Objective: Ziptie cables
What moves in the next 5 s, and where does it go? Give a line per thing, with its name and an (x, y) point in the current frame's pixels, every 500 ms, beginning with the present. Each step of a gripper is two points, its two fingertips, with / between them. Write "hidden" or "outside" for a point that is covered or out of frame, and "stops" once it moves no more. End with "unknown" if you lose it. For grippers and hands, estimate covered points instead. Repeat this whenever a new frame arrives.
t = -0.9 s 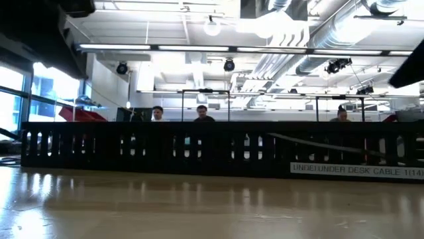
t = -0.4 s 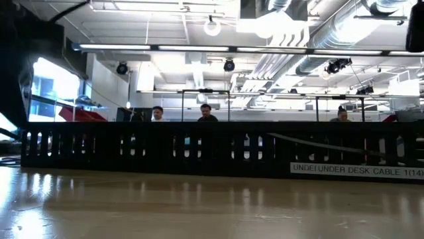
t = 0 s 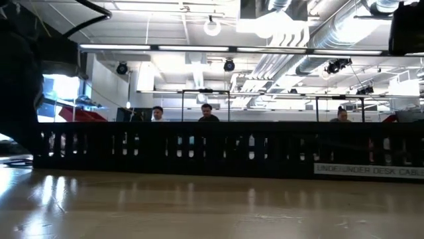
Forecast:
black slotted cable tray: (244, 150) (252, 149) (250, 149) (246, 149) (244, 149) (237, 148) (221, 147) (211, 147) (206, 146) stops
black zip tie: (390, 151) (398, 151) (396, 151) (391, 151) (389, 152) (381, 152) (361, 152) (350, 153) (328, 152) (319, 151) (319, 151)
robot's left gripper: (42, 152)/(42, 152) (50, 155)/(50, 155) (57, 151)/(57, 151) (58, 131)/(58, 131) (88, 91)/(88, 91) (78, 141)/(78, 141) (100, 104)/(100, 104) (111, 109)/(111, 109) (124, 134)/(124, 134) (136, 51)/(136, 51) (125, 57)/(125, 57)
robot's right gripper: outside outside outside outside (360, 108)/(360, 108) (347, 136)/(347, 136) (305, 123)/(305, 123) (297, 128)/(297, 128) (277, 134)/(277, 134) (292, 65)/(292, 65) (324, 54)/(324, 54)

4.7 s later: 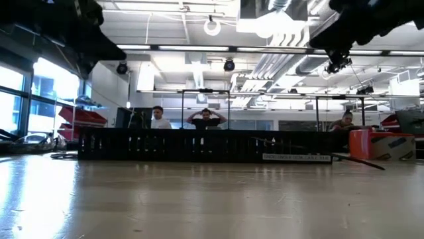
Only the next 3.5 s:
robot's left gripper: (126, 56)/(126, 56) (125, 60)/(125, 60) (116, 54)/(116, 54) (112, 68)/(112, 68) (114, 71)/(114, 71) stops
robot's right gripper: (308, 47)/(308, 47) (334, 50)/(334, 50) (342, 49)/(342, 49) (335, 59)/(335, 59) (332, 64)/(332, 64) stops

